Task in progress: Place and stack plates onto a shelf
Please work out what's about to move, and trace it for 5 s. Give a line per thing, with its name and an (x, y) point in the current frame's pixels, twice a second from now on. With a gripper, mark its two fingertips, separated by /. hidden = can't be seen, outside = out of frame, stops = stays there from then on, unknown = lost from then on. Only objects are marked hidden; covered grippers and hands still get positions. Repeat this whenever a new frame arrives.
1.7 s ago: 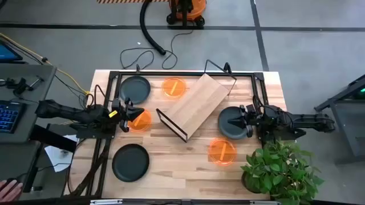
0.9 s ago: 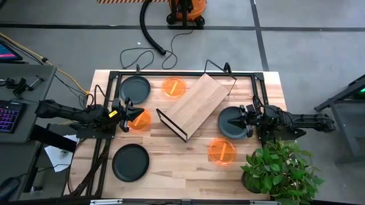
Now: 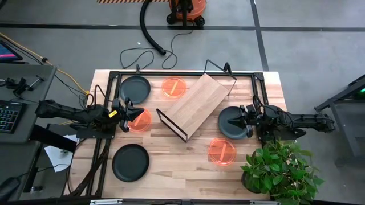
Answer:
robot's right gripper: (228, 122)/(228, 122) (228, 122)/(228, 122) (228, 122)/(228, 122) (228, 122)/(228, 122) (228, 122)/(228, 122) (228, 122)/(228, 122) (228, 121)/(228, 121) (241, 93)/(241, 93) (237, 115)/(239, 114) (244, 130)/(251, 132) (241, 133)/(246, 135)

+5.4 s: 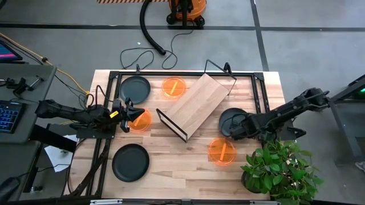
gray plate: (235, 123) (235, 123) (235, 124) (231, 124) (226, 124) (222, 128) (214, 117) (207, 94) (206, 93) stops
robot's right gripper: (243, 131)/(248, 133) (249, 135)/(254, 137) (244, 135)/(249, 137) (245, 133)/(246, 133) (243, 128)/(243, 128) (241, 130)/(241, 130) (231, 115)/(231, 115) (220, 101)/(220, 101) (217, 101)/(217, 101) (218, 101)/(218, 101) (220, 99)/(222, 101)

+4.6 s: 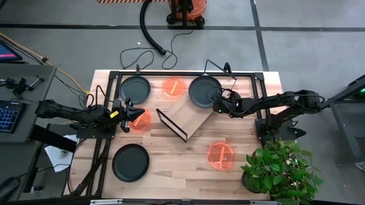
robot's right gripper: (218, 101)/(218, 101) (221, 98)/(223, 101) (206, 93)/(208, 94) (186, 103)/(186, 103) (188, 104)/(188, 104) (190, 102)/(190, 102) (186, 103)/(186, 103) (190, 101)/(190, 101) (192, 100)/(192, 100) (200, 104)/(200, 104) (213, 108)/(213, 108)

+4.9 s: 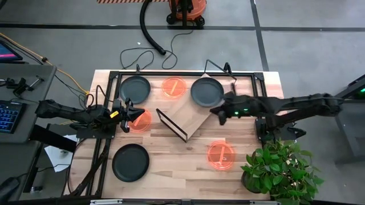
gray plate: (135, 89) (135, 89) (135, 89) (135, 89) (135, 89) (134, 88) (134, 87) (133, 86) (143, 74) (152, 63) (173, 69)
robot's left gripper: (144, 111)/(144, 111) (144, 111)/(144, 111) (140, 98)/(140, 98) (140, 83)/(143, 84) (144, 94)/(149, 95) (142, 96)/(147, 98) (144, 97)/(146, 98) (146, 89)/(146, 89) (151, 84)/(151, 84) (160, 74)/(160, 74) (173, 79)/(173, 79)
robot's right gripper: (211, 110)/(211, 110) (217, 105)/(217, 105) stops

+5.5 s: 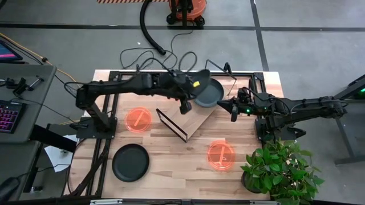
gray plate: (198, 84) (205, 88) (205, 89) stops
robot's left gripper: (196, 97)/(196, 97) (200, 102)/(200, 102) (200, 104)/(200, 104) (203, 105)/(203, 105) (206, 101)/(206, 101) (205, 99)/(206, 101) (204, 98)/(204, 104) (193, 83)/(194, 89) (155, 87)/(155, 93) (146, 89)/(147, 94) (149, 115)/(150, 120)
robot's right gripper: (218, 103)/(218, 103) (218, 100)/(218, 100) (218, 100)/(218, 100) (219, 94)/(219, 94) (221, 88)/(221, 88) (221, 88)/(221, 88) (221, 88)/(221, 88) (221, 87)/(221, 87) (221, 87)/(221, 87) (221, 88)/(221, 88) (220, 90)/(220, 90)

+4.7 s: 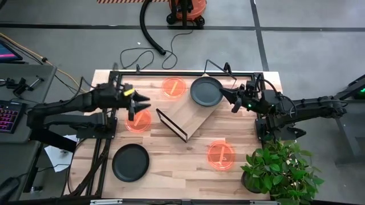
translucent orange plate: (138, 120) (138, 120) (138, 120) (138, 120) (135, 117) (135, 116) (139, 109) (144, 98) (159, 95) (180, 98) (186, 104)
robot's left gripper: (150, 100)/(151, 105) (145, 121)/(146, 126) (143, 126)/(146, 131) (143, 128)/(147, 131) (140, 122)/(145, 126) (139, 122)/(142, 125) (143, 123)/(143, 123) (146, 113)/(146, 113) (164, 94)/(164, 94) (182, 107)/(182, 107) (182, 116)/(182, 116)

